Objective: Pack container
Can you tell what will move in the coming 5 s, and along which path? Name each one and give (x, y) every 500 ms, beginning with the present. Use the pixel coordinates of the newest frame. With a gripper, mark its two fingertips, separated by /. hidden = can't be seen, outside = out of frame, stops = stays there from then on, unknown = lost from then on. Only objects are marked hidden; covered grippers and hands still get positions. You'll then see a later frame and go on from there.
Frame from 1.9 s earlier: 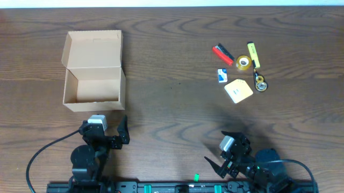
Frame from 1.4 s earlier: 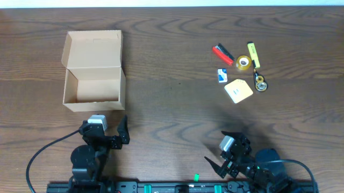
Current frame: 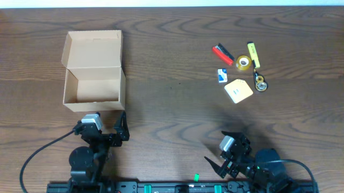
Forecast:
open cardboard box: (94, 71) (94, 71) (94, 71) (94, 71) (94, 70) (102, 60) (128, 50) (156, 47) (168, 52) (171, 57) (173, 58)
robot's left gripper: (98, 113)/(123, 112) (91, 89)/(120, 90) (99, 72)/(125, 74) (112, 83)/(132, 84) (120, 83)/(127, 84) (123, 81)/(124, 81) (156, 58)/(156, 58) (188, 59)/(188, 59) (195, 67)/(195, 67) (189, 68)/(203, 69) (176, 46)/(193, 49)

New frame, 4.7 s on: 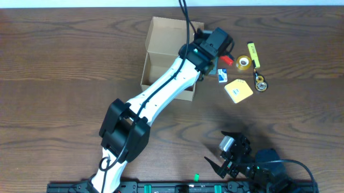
robot's left gripper: (192, 59)/(207, 61) (140, 45)/(154, 47) (131, 54)/(146, 56) (137, 64)/(152, 66) (141, 67)/(153, 68) (143, 73)/(154, 72) (144, 76)/(154, 75) (148, 77)/(158, 76) (143, 76)/(153, 75) (140, 75)/(150, 75) (139, 75)/(150, 75)

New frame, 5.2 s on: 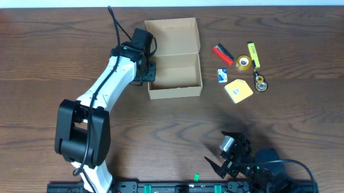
robot's left gripper: (139, 75)/(149, 75) (138, 75)/(148, 76) (133, 59)/(145, 62) (130, 70)/(141, 77) (129, 73)/(142, 84) (119, 71)/(144, 92) stops
robot's right gripper: (206, 158)/(222, 134) (206, 158)/(222, 134) (206, 158)/(222, 134) (206, 158)/(222, 134) (206, 158)/(222, 134) (206, 158)/(222, 134) (206, 158)/(222, 134) (207, 160)/(222, 136) (207, 160)/(222, 136) (218, 123)/(246, 107) (251, 104)/(285, 105)

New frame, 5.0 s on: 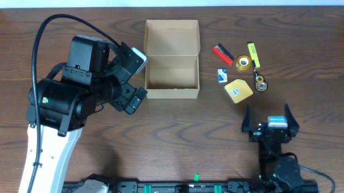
robot's right gripper: (251, 104)/(285, 105) (264, 93)/(298, 97) (244, 81)/(274, 77) (228, 90)/(253, 84) (230, 91)/(256, 85) (228, 92)/(253, 89) (229, 90)/(252, 83) (227, 92)/(249, 84) (226, 91)/(247, 84) (226, 90)/(245, 83) (227, 88)/(244, 82)

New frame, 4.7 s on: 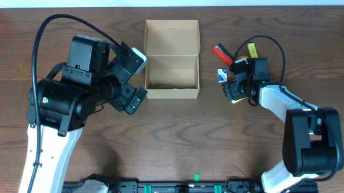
yellow sticky note pad: (238, 91) (238, 87) (244, 57) (199, 62) (163, 66) hidden hidden (162, 79) stops
robot's right gripper: (226, 89)/(244, 83) (228, 85)/(245, 80) (232, 48)/(252, 42) (183, 49)/(203, 41) (149, 68)/(169, 63) (151, 68)/(171, 67) (152, 71)/(172, 73) (152, 73)/(172, 74) (152, 73)/(172, 75) (151, 73)/(173, 75) (154, 71)/(176, 74)

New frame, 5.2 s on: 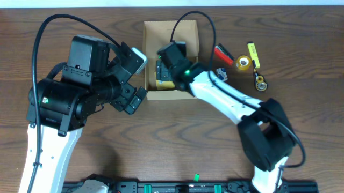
robot's right gripper: (161, 67)/(181, 68) (205, 28)/(232, 15) (215, 34)/(239, 20) (218, 30)/(230, 27) (221, 24)/(236, 22) (220, 38)/(240, 25) (217, 57)/(234, 41) (213, 57)/(229, 42) (216, 57)/(229, 46) (218, 57)/(225, 53) (220, 55)/(224, 53)

